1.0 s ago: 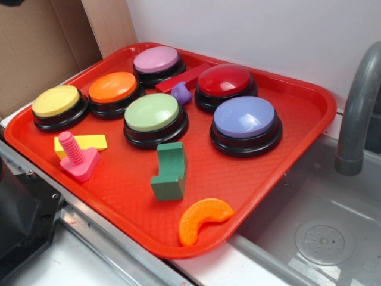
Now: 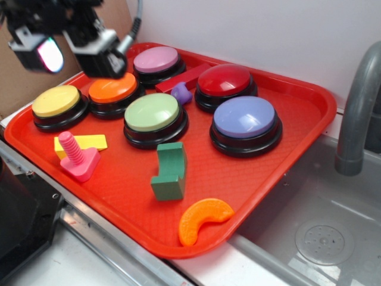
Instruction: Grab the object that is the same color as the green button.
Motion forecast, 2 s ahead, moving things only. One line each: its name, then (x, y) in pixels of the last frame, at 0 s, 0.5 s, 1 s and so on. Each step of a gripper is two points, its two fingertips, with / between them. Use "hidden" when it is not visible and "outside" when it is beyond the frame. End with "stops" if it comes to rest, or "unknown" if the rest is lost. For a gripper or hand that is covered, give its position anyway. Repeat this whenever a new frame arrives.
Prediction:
green arch block: (170, 172) (170, 172) (170, 172) (156, 150) (141, 129)
robot's right gripper: (60, 67)/(108, 70) (126, 137)/(178, 137) (155, 159)/(205, 155) (162, 166)/(199, 167) (159, 141)/(190, 150)

